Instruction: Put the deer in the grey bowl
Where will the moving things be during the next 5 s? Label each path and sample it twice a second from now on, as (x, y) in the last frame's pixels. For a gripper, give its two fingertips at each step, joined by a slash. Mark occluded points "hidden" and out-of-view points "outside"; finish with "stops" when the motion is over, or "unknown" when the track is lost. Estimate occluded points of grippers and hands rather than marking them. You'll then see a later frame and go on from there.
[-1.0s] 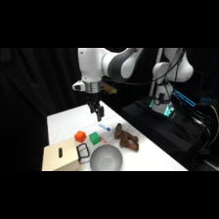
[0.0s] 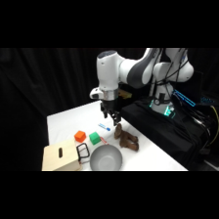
brown plush deer: (126, 138) (126, 138) (126, 138) (126, 138) (126, 138) (125, 138) (123, 137) (119, 140) (114, 144) (110, 152) (106, 159)
gripper: (106, 117)/(115, 125) (115, 123)/(127, 129) (119, 129)/(132, 135) (118, 134)/(130, 139) (118, 139)/(128, 142) (121, 140)/(123, 141) (120, 137)/(122, 138) (117, 131)/(119, 132) (110, 136)/(112, 137) (106, 148)/(108, 150) (97, 151)/(106, 157)

